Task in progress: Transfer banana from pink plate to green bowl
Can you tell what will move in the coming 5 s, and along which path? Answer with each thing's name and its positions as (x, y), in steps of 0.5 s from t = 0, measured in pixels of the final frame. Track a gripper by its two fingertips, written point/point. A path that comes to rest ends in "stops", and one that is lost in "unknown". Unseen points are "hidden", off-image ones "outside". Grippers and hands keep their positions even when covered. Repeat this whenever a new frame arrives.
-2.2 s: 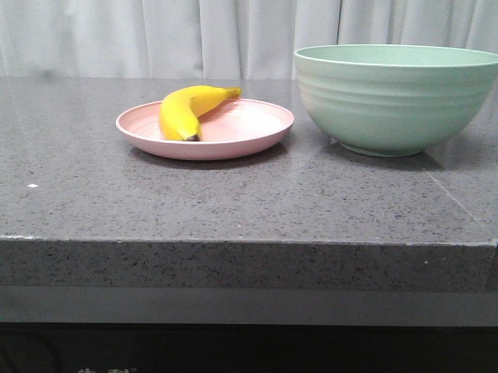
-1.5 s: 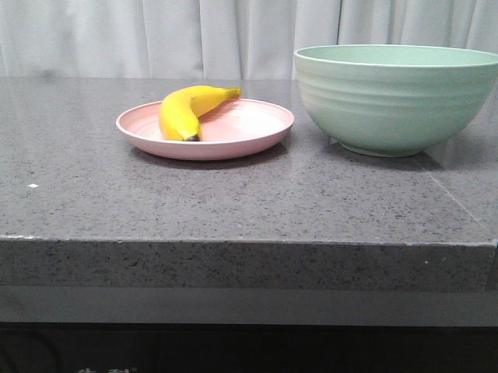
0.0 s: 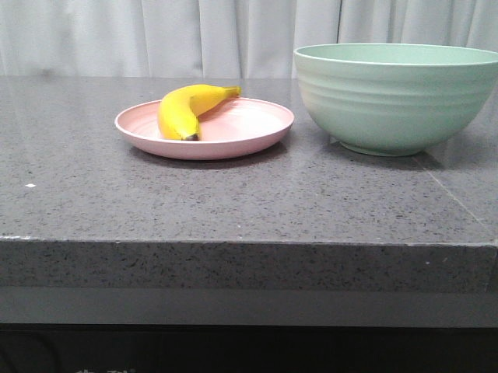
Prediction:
yellow banana: (190, 109) (190, 109) (190, 109) (190, 109) (190, 109) (190, 109) (199, 107) (212, 103) (167, 24) (149, 7) (139, 7)
robot's left gripper: outside outside outside outside (132, 81)/(180, 72) (146, 123)/(192, 116) (157, 123)/(191, 118) (170, 111)/(191, 107) (144, 2)/outside outside outside

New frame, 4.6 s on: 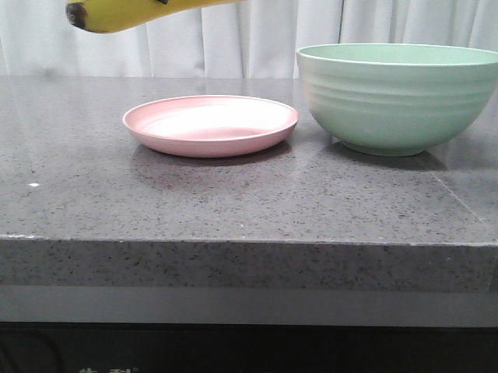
yellow banana: (148, 8) (136, 6) (131, 5) (126, 5) (151, 19) (198, 18) (301, 23) (402, 41) (369, 53) (366, 58) (366, 61)

